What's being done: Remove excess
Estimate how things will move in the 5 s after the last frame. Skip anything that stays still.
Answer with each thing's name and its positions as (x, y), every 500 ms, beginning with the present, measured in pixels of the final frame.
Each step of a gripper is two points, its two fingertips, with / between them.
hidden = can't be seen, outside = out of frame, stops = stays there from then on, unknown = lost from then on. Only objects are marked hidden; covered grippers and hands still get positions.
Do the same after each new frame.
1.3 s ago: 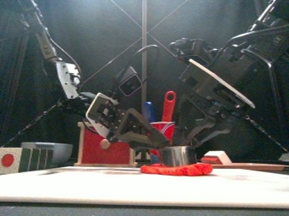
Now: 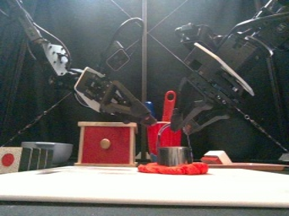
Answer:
round metal cutter with handle: (175, 147) (175, 147) (175, 147) (175, 147) (175, 147) (175, 147) (175, 147) (175, 147) (175, 147) (174, 146) (173, 139)
red play dough: (173, 169) (173, 169) (173, 169) (173, 169) (173, 169) (173, 169) (173, 169) (173, 169) (173, 169) (174, 168) (173, 161)
left gripper: (156, 122)/(153, 124) (156, 117)/(153, 120) (151, 123)/(148, 126) (148, 128)/(148, 135) (148, 129)/(149, 138) (150, 142)/(150, 148) (152, 150)/(150, 154) (152, 159)/(149, 160) (153, 164)/(151, 164) stops
right gripper: (174, 130)/(186, 133) (175, 126)/(188, 129) (176, 125)/(189, 129) (175, 130)/(188, 134) (176, 132)/(188, 136) (178, 136)/(189, 139) (176, 137)/(187, 140) (173, 137)/(184, 140) (174, 137)/(182, 139) (174, 136)/(179, 137) (172, 130)/(177, 131)

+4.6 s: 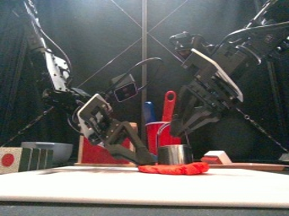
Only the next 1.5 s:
round metal cutter with handle: (174, 146) (172, 137) (171, 126) (173, 117)
red play dough: (174, 168) (173, 159) (169, 151) (168, 150)
right gripper: (174, 136)/(179, 137) (172, 129)/(177, 129) (173, 117)/(176, 119) (176, 110)/(180, 111)

